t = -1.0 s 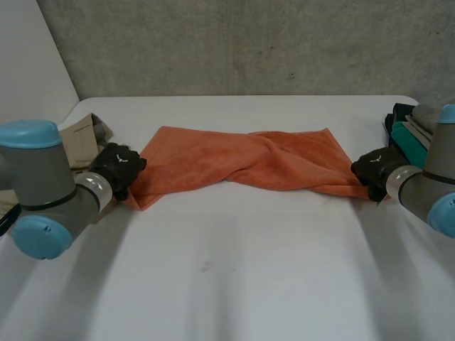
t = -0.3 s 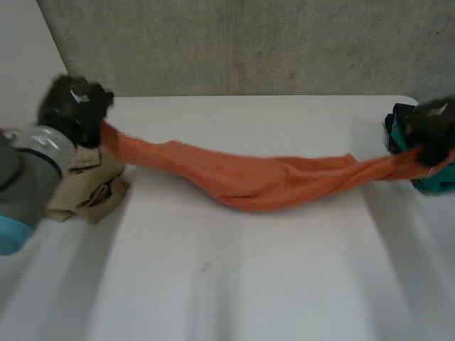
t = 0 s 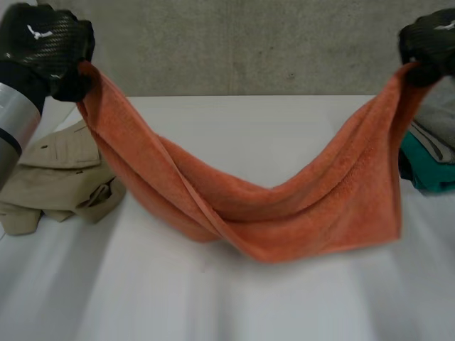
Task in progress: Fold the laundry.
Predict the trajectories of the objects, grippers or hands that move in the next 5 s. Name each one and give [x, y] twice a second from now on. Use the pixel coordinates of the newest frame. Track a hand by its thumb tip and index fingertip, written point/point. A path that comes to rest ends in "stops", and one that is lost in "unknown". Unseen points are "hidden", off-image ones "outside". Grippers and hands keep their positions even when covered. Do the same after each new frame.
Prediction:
orange towel: [256, 195] [238, 200] [218, 134] [232, 103] [247, 73] [255, 87] [258, 132] [260, 177] [261, 195] stops
left robot hand: [86, 83]/[87, 63] [113, 116]/[115, 97] [112, 4]/[114, 0] outside outside outside outside [85, 223]/[90, 208] [93, 197]/[98, 181] [108, 153]/[113, 136] [110, 157]/[115, 140]
right robot hand: [410, 77]/[407, 60] [365, 148]/[355, 94] [328, 254]/[320, 192] outside outside outside outside [439, 261]/[424, 244] [430, 224]/[414, 202] [415, 161]/[397, 131] [412, 168]/[396, 141]

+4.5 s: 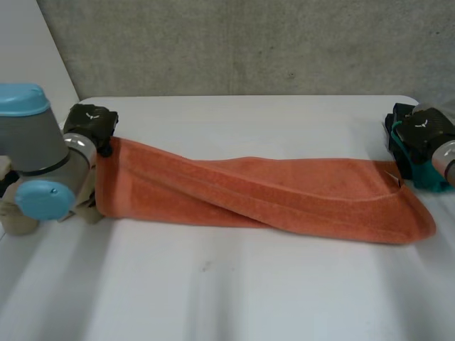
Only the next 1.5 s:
left robot hand: [108, 153]/[113, 136] [110, 157]/[115, 140] [112, 161]/[117, 144] [113, 163]/[118, 146]
right robot hand: [415, 161]/[397, 131] [412, 168]/[396, 141] [408, 175]/[395, 150] [399, 200]/[390, 182]

